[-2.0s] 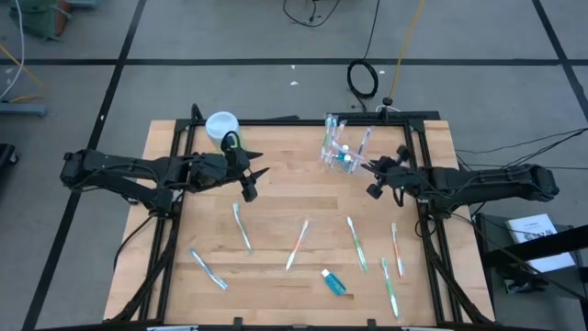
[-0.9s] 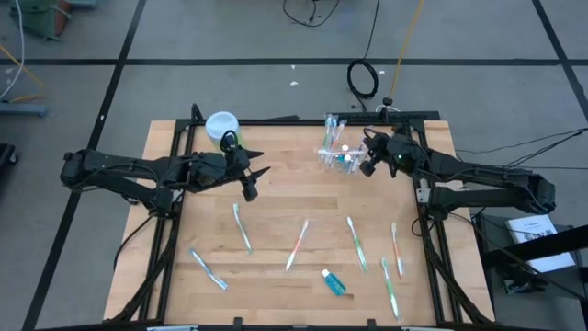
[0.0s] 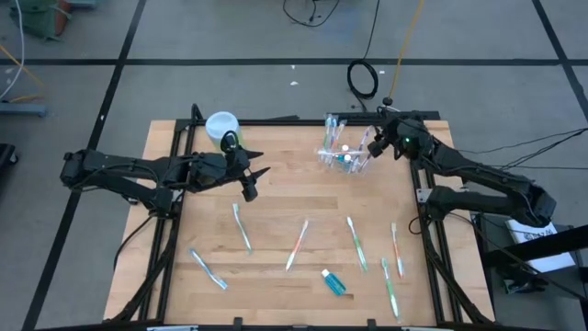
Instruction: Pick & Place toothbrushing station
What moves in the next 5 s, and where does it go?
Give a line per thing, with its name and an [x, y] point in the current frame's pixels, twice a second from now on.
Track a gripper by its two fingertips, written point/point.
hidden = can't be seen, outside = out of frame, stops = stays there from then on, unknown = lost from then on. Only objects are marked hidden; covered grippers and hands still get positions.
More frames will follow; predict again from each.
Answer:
pink and white toothbrush: [343, 153] [343, 153] [343, 153] hidden hidden hidden hidden [349, 137] [361, 141] [366, 142] [363, 146]
robot's right gripper: [375, 125]/[384, 118] [356, 134]/[363, 124] [328, 160]/[330, 151] [325, 154]/[328, 145] [329, 157]/[332, 149] [331, 151]/[331, 150] [334, 135]/[334, 135] [346, 131]/[346, 131] [360, 136]/[360, 136] [368, 137]/[368, 137] [364, 144]/[365, 143]

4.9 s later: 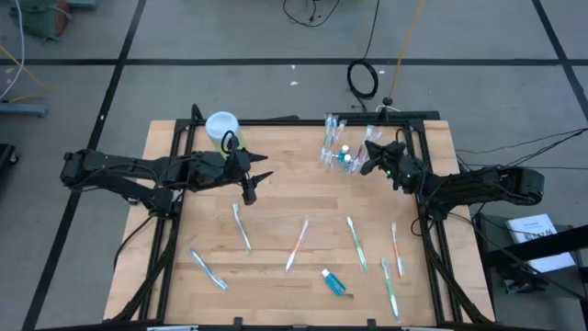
blue and white toothbrush: [208, 269] [208, 269] [208, 269] [208, 269] [208, 269] [208, 269] [208, 269] [208, 269] [208, 269] [208, 269] [220, 262]
robot's left gripper: [268, 157]/[273, 172] [268, 158]/[273, 172] [267, 166]/[272, 179] [268, 180]/[271, 193] [258, 198]/[264, 207] [228, 199]/[239, 200] [227, 214]/[238, 216] [214, 248]/[222, 255] [216, 265]/[214, 278] [217, 273]/[212, 285] [222, 269]/[214, 281]
robot's right gripper: [365, 142]/[365, 142] [363, 144]/[366, 143] [361, 144]/[369, 138] [365, 141]/[374, 134] [347, 178]/[349, 166] [333, 191]/[335, 178] stops

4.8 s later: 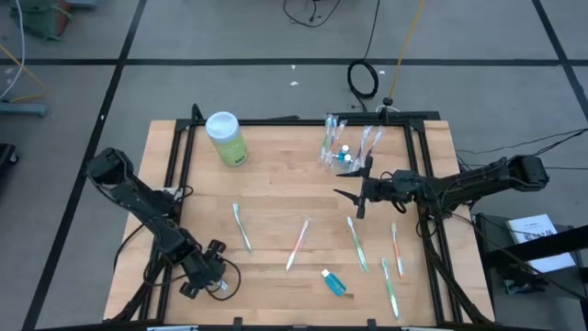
blue and white toothbrush: [208, 269] [240, 251] [272, 232] [301, 210] [315, 193] [320, 181] [327, 149] [336, 141] stops
robot's left gripper: [220, 270]/[213, 282] [222, 271]/[219, 276] [256, 261]/[256, 262] [303, 204]/[303, 205] [318, 201]/[318, 201] [323, 185]/[323, 185] [327, 150]/[327, 150] [343, 133]/[344, 134] [341, 136]/[342, 137] [342, 145]/[343, 146] [333, 141]/[334, 142]
robot's right gripper: [334, 188]/[336, 175] [334, 190]/[336, 177] [334, 188]/[336, 176] [334, 200]/[335, 187] [323, 208]/[324, 196] [320, 204]/[320, 192] [339, 188]/[343, 178] [352, 173]/[357, 162] [352, 173]/[357, 163] [356, 185]/[361, 176] [355, 188]/[359, 179]

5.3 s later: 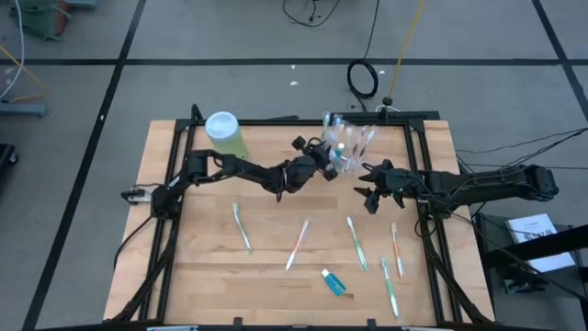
green and white toothbrush: [357, 244] [357, 244] [357, 244] [357, 244] [357, 244] [359, 243] [356, 231] [347, 188] [350, 144] [358, 145] [361, 149]
robot's left gripper: [327, 141]/[331, 145] [313, 129]/[322, 140] [282, 128]/[289, 142] [278, 154]/[282, 167] [278, 160]/[281, 173] stops
robot's right gripper: [354, 188]/[359, 179] [352, 186]/[357, 177] [334, 197]/[335, 189] [330, 222]/[333, 214] [352, 225]/[358, 219] [349, 231]/[355, 225] [351, 228]/[352, 227] [338, 170]/[339, 170] [353, 135]/[353, 135] [359, 144]/[360, 144] [360, 151]/[364, 149]

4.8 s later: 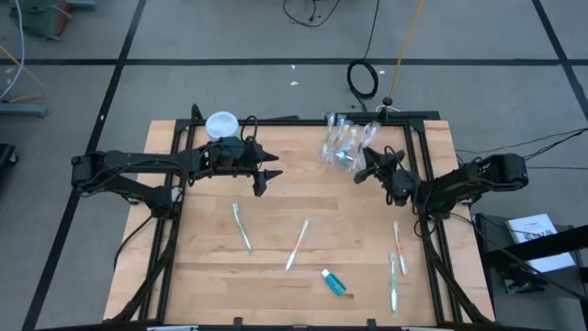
mint and white toothbrush: [242, 228] [242, 228] [242, 228] [242, 228] [242, 228] [242, 228] [241, 228] [241, 226] [259, 212] [273, 178] [312, 157]
robot's left gripper: [279, 159]/[282, 172] [279, 159]/[282, 172] [278, 161]/[281, 174] [261, 207]/[263, 218] [236, 218]/[244, 228] [230, 219]/[241, 222] [230, 215]/[241, 216] [232, 214]/[236, 215] [262, 204]/[262, 204] [267, 162]/[267, 163] [312, 149]/[313, 149]
robot's right gripper: [363, 148]/[365, 147] [359, 151]/[366, 147] [366, 146]/[374, 142] [360, 162]/[366, 156] [362, 161]/[368, 155] [366, 157]/[372, 151] [369, 154]/[375, 149] [369, 154]/[375, 149] [368, 155]/[374, 150] [363, 160]/[368, 156] [361, 163]/[366, 158]

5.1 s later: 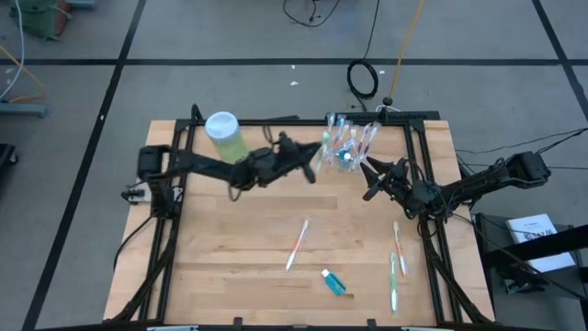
mint and white toothbrush: [322, 154] [337, 135] [336, 143] stops
small teal mouthwash bottle: [334, 282] [334, 282] [334, 282] [334, 282] [334, 282] [334, 282] [334, 282] [334, 282] [335, 282] [337, 282] [333, 258]
robot's left gripper: [321, 144]/[321, 144] [339, 125]/[339, 125] [335, 136]/[335, 137] [332, 136]/[333, 137] [324, 137]/[330, 146] [307, 143]/[312, 157] [317, 230]/[309, 244] [333, 263]/[325, 277] [330, 271]/[323, 284] [328, 273]/[326, 278] [324, 252]/[321, 258]
robot's right gripper: [361, 163]/[366, 159] [360, 164]/[366, 159] [360, 164]/[366, 159] [352, 179]/[355, 172] [352, 179]/[355, 172] [352, 180]/[354, 173] [350, 181]/[353, 173] [349, 182]/[351, 175] [348, 183]/[351, 177] [348, 183]/[351, 177] [346, 204]/[346, 195]

